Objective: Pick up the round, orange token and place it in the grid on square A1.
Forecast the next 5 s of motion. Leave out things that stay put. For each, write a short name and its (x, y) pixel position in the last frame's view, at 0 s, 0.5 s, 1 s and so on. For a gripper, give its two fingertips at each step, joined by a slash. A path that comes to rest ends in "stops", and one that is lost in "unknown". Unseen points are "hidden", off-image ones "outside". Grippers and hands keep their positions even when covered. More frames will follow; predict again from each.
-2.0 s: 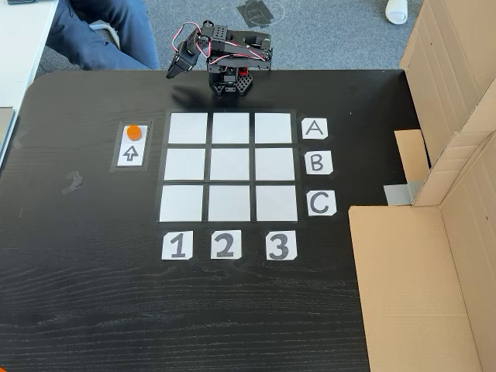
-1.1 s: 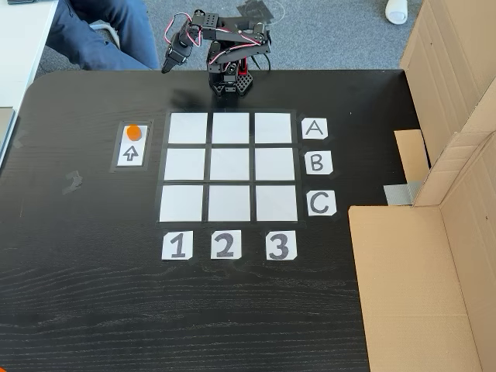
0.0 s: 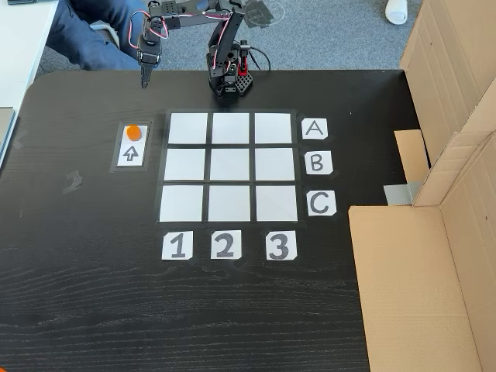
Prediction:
round orange token: (133, 133) (133, 133) (133, 133) (133, 133) (133, 133) (133, 133) (133, 133) (133, 130) (132, 127) (130, 118) (139, 103)
gripper: (143, 76)/(144, 86) (140, 93)/(142, 104) (143, 111)/(145, 123) (144, 122)/(145, 135) (141, 127)/(143, 140) (136, 126)/(136, 141) (134, 124)/(134, 139) (133, 125)/(133, 138) (133, 125)/(132, 133) (128, 117)/(128, 126) (138, 95)/(139, 103)

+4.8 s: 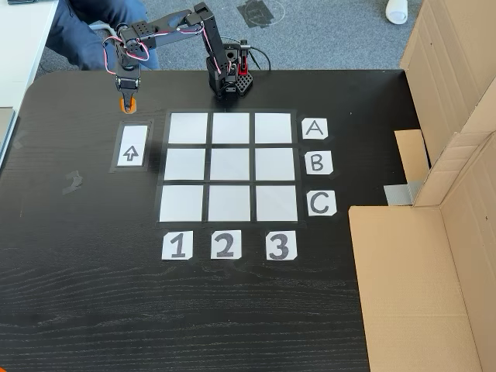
round orange token: (128, 105) (156, 100) (181, 97) (186, 104) (185, 113) (184, 118) (184, 121) stops
gripper: (129, 101)/(129, 109) (157, 90)/(158, 98) (179, 94)/(182, 101) (185, 101)/(188, 109) (183, 111)/(186, 118) (182, 117)/(185, 124) (182, 119)/(185, 126) (182, 120)/(186, 127) (182, 121)/(187, 130) (179, 121)/(187, 135) (147, 102)/(151, 117)

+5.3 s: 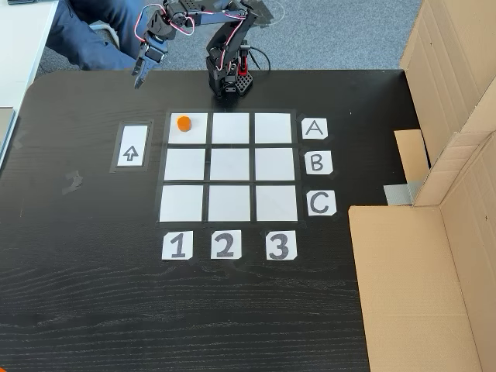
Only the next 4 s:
gripper: (134, 75)/(134, 88) (145, 52)/(140, 65) (160, 61)/(155, 73) (165, 65)/(161, 72) (164, 64)/(161, 70) stops

